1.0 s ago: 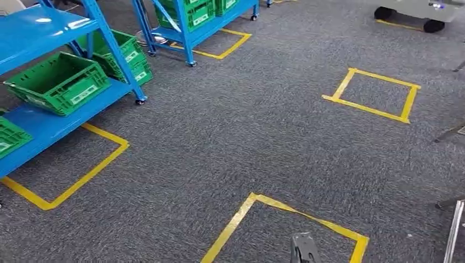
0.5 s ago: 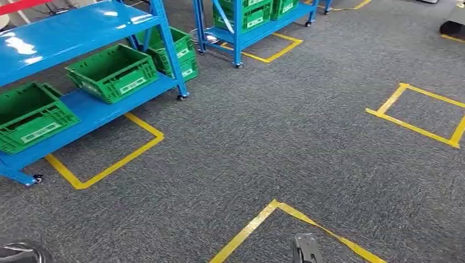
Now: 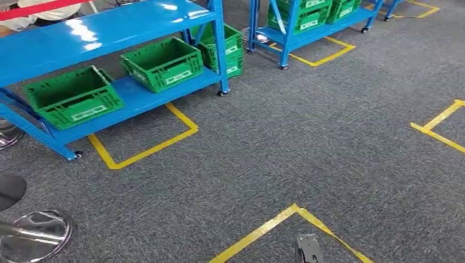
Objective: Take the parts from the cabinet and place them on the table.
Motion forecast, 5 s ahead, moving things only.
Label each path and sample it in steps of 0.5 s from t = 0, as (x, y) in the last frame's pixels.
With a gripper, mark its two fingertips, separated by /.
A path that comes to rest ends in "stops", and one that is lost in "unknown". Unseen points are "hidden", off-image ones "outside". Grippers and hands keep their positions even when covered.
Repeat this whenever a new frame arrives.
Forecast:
left gripper: outside outside outside outside outside outside (50, 257)/(55, 261) (54, 255)/(61, 260) (60, 256)/(67, 261) (53, 255)/(61, 260) (62, 257)/(71, 261)
right gripper: (307, 236)/(301, 248) (329, 255)/(323, 262) (332, 255)/(326, 262) outside outside outside (336, 258)/(330, 262) (338, 252)/(326, 259) (339, 249)/(328, 256) (335, 251)/(325, 259) (341, 256)/(331, 262)

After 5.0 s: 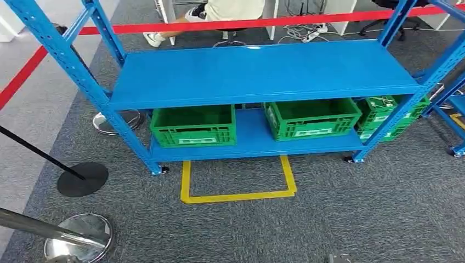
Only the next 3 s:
left gripper: (62, 257)/(71, 261) (60, 254)/(68, 260) (68, 252)/(78, 258) (69, 251)/(76, 258) (74, 250)/(79, 258) (80, 249)/(84, 258) (84, 248)/(87, 258)

